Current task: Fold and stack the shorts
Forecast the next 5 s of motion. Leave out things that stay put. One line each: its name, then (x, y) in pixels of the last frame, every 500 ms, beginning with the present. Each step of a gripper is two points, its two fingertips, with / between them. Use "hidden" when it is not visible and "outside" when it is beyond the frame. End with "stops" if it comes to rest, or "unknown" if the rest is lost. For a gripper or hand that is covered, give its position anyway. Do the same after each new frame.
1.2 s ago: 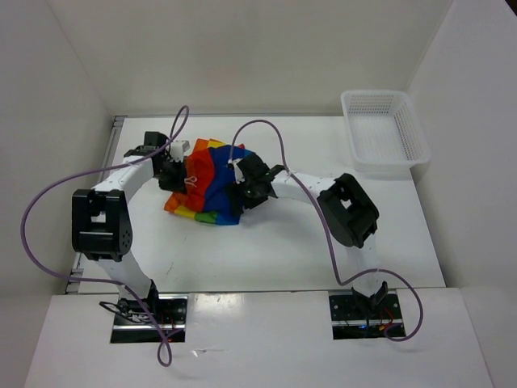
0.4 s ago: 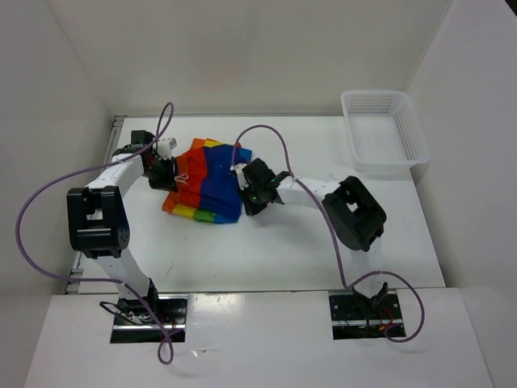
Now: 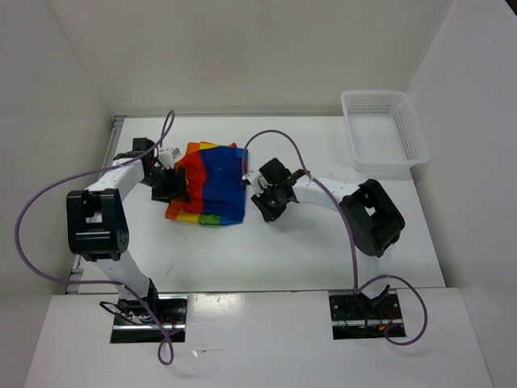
rainbow-striped shorts: (208, 183) (208, 183) (208, 183) (209, 177) (210, 172) (211, 170) (211, 170) (211, 170) (214, 172) (245, 186) (251, 190)
robot's left gripper: (173, 202)/(189, 200) (166, 155)/(185, 155) (171, 169)/(182, 168) (179, 159)/(186, 158) (181, 155)/(191, 155) (174, 154)/(192, 155) (165, 155)/(187, 156) (163, 181)/(184, 180) (160, 180)/(182, 179) (157, 178)/(179, 177) (154, 170)/(177, 170)
robot's right gripper: (266, 220)/(269, 217) (243, 157)/(259, 151) (237, 159)/(250, 158) (246, 158)/(246, 158) (250, 152)/(250, 152) (250, 146)/(265, 142) (246, 167)/(262, 167) (229, 198)/(244, 199) (236, 202)/(236, 202) (275, 211)/(275, 211) (282, 217)/(285, 215)

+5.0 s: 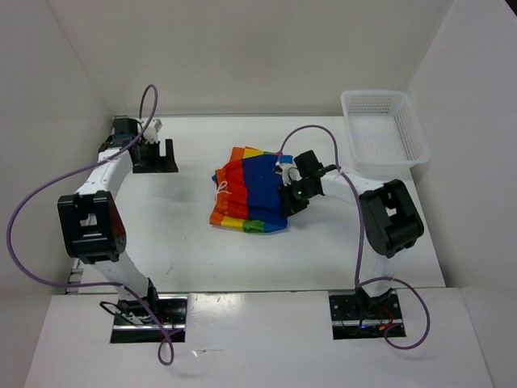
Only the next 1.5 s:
robot's left gripper: (154, 171)/(177, 170) (153, 171)/(175, 171) (140, 173)/(166, 173) (133, 180)/(160, 179)
robot's right gripper: (281, 217)/(283, 216) (296, 192)/(308, 182) (336, 143)/(360, 130) (357, 173)/(386, 162)

